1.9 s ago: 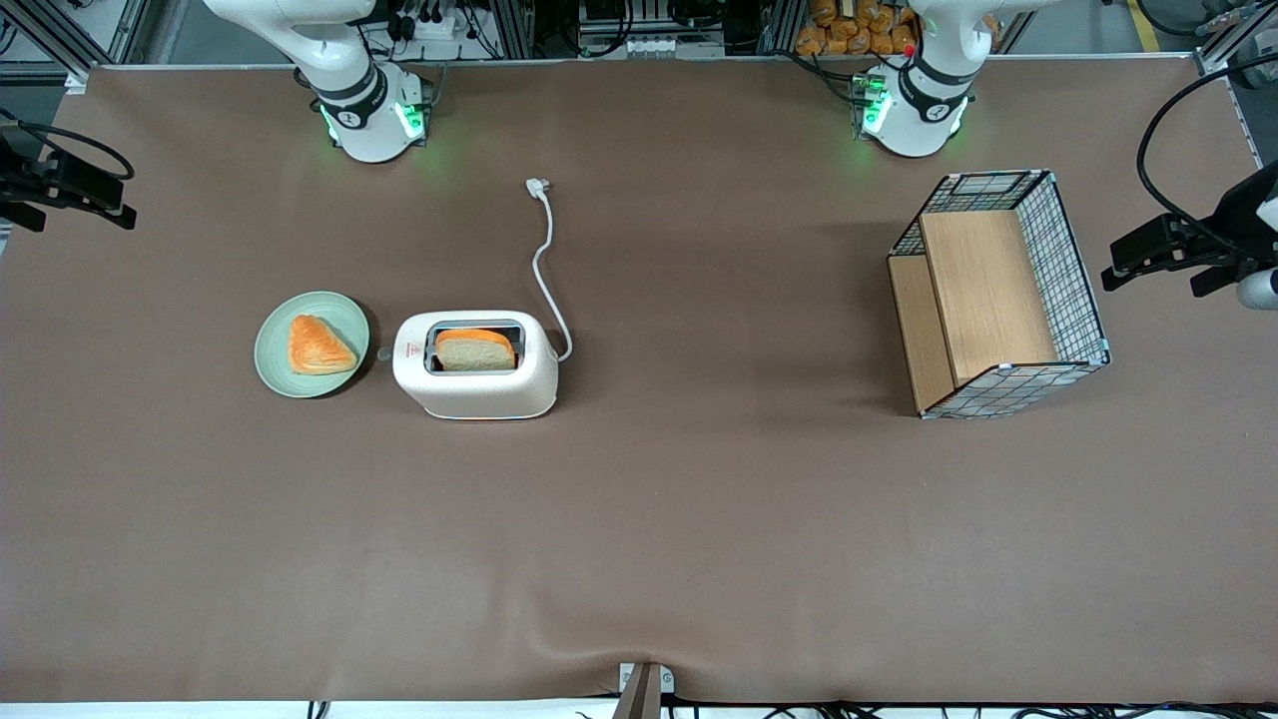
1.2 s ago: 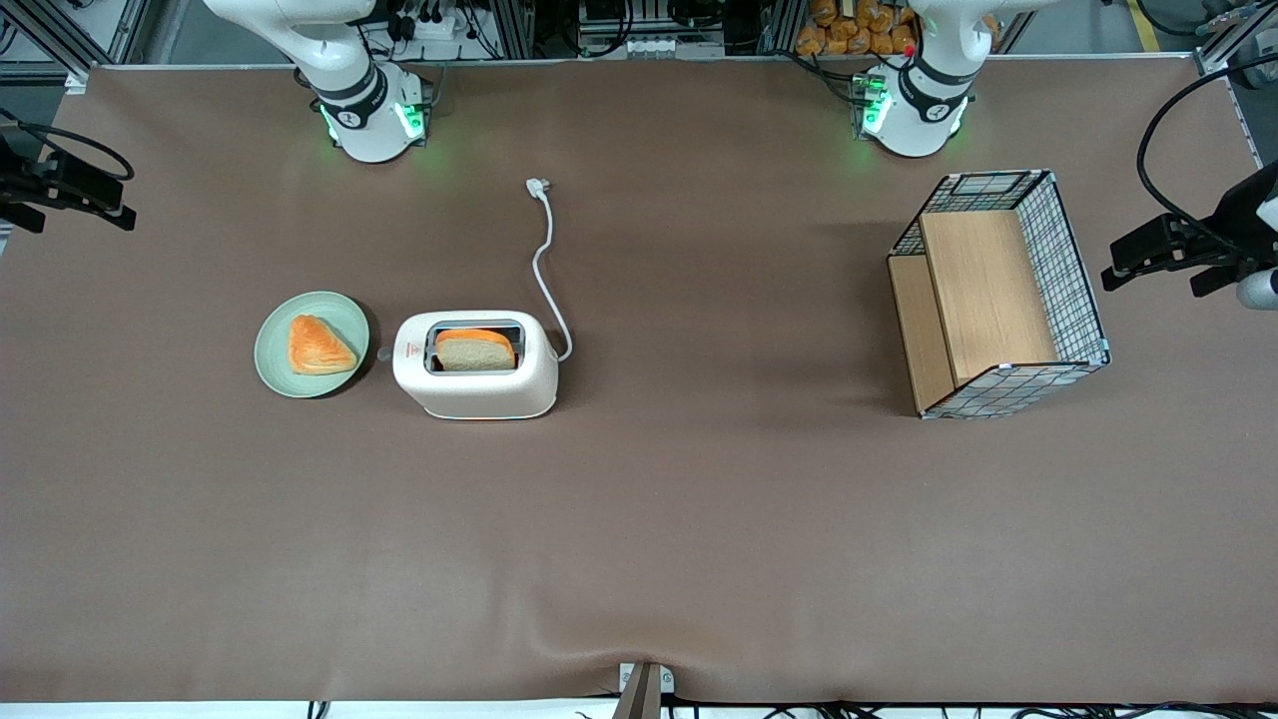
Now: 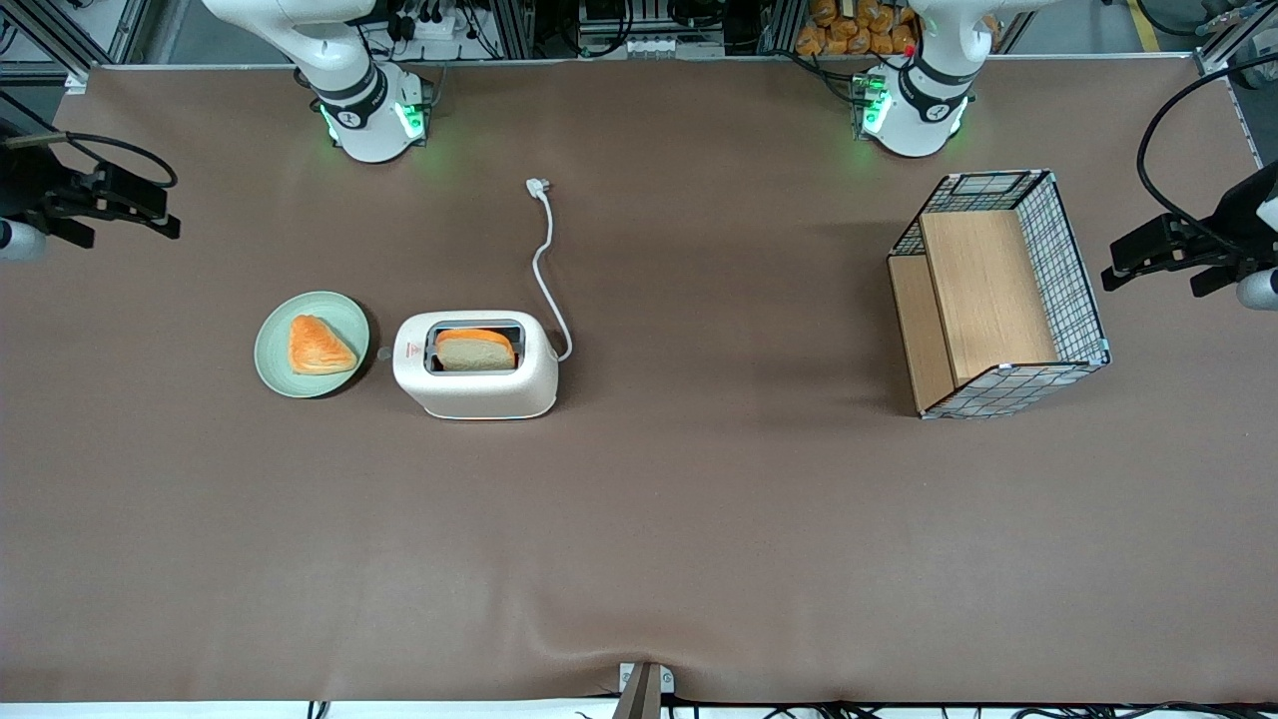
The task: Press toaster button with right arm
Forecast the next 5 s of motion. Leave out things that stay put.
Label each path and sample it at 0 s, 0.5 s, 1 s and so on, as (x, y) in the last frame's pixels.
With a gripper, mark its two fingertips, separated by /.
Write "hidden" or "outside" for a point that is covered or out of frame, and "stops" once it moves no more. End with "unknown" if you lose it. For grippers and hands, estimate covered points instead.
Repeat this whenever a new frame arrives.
gripper: (97, 240)/(175, 231) (170, 271)/(243, 256) (179, 276)/(251, 260) (247, 287)/(284, 278) (284, 293)/(295, 291) (299, 304)/(300, 304) (310, 310)/(310, 310) (326, 317)/(327, 317) (343, 325)/(343, 325) (358, 329)/(358, 328) (356, 335)/(357, 335)

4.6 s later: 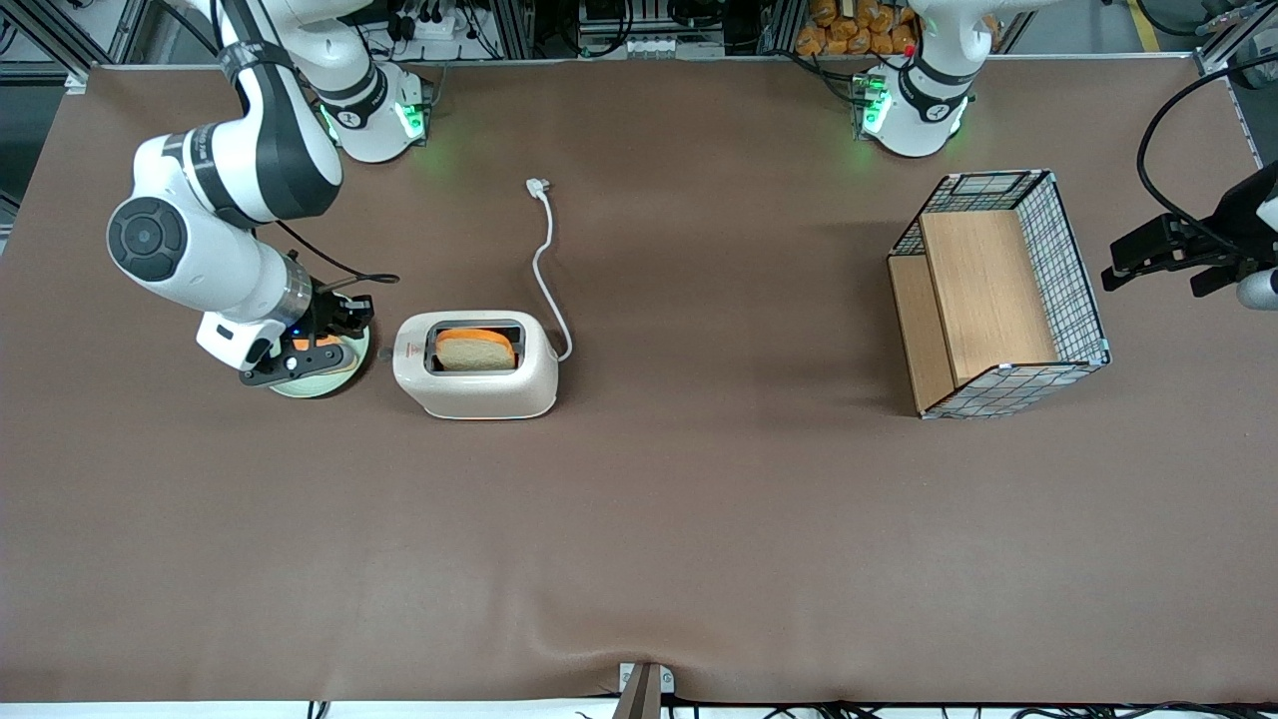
gripper: (358, 332)/(358, 332) (359, 338)/(359, 338) (368, 353)/(368, 353) (379, 351)/(380, 351) (384, 351)/(385, 351) (390, 353)/(390, 353) (389, 354)/(390, 354) (392, 356)/(393, 356) stops

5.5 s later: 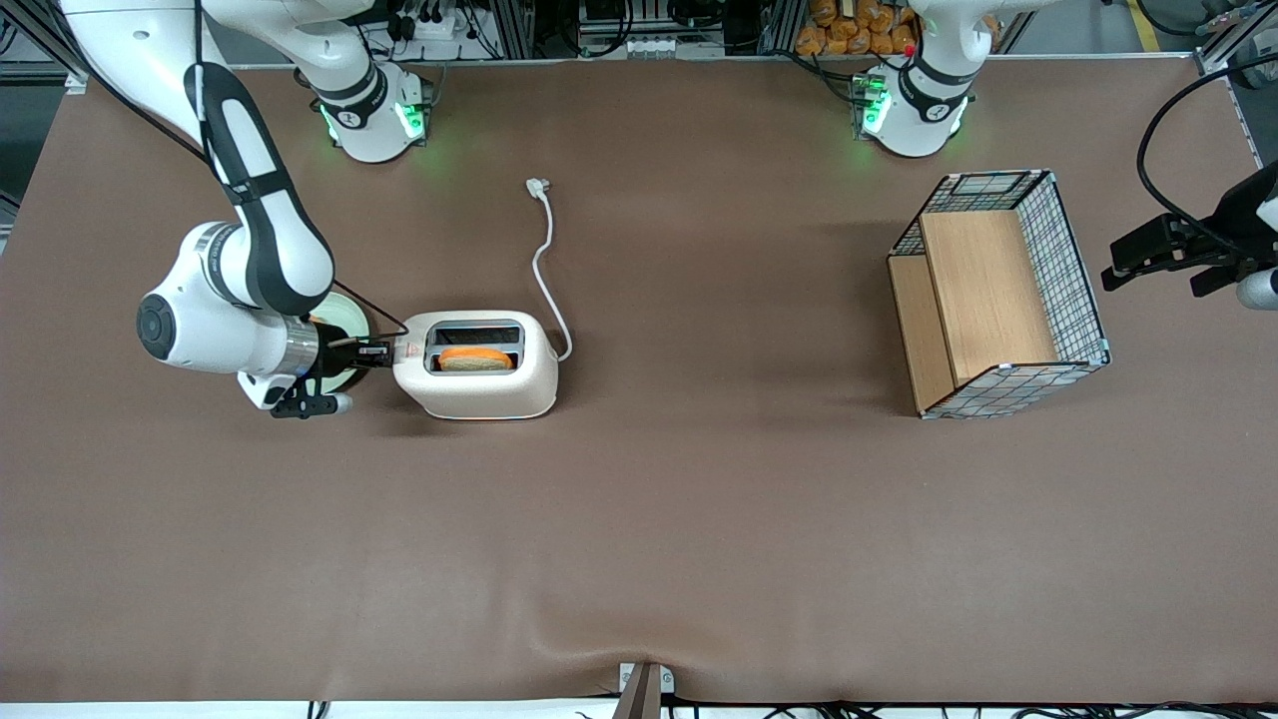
gripper: (397, 361)/(398, 361) (397, 362)/(397, 362) (398, 362)/(398, 362) (398, 362)/(398, 362) (398, 361)/(398, 361) (390, 356)/(397, 354) (354, 340)/(360, 338) (301, 339)/(331, 328) (198, 333)/(261, 312) (75, 264)/(153, 251) (30, 229)/(114, 219)

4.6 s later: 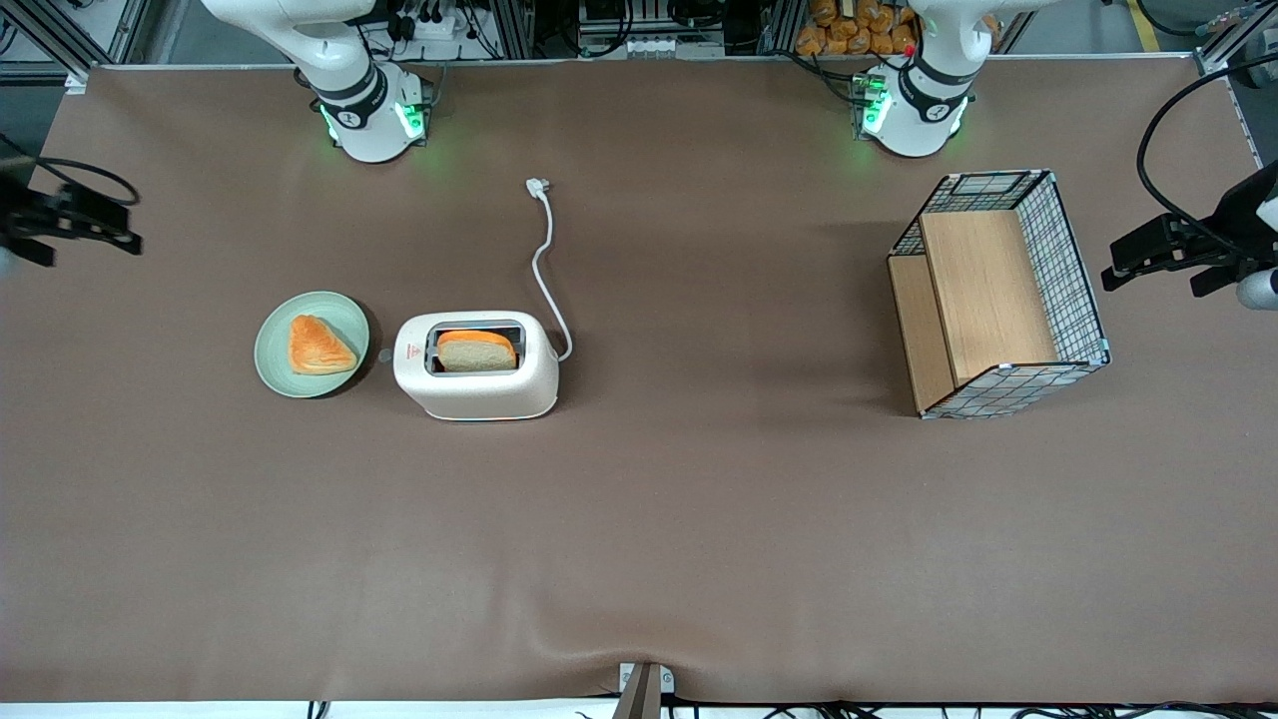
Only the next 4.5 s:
gripper: (61, 260)/(141, 248) (29, 228)/(114, 218) (38, 227)/(122, 220) (41, 219)/(125, 213) (40, 219)/(123, 213) (11, 215)/(101, 213) (66, 256)/(147, 250) (135, 306)/(205, 299) (141, 326)/(211, 319) (51, 269)/(135, 262)

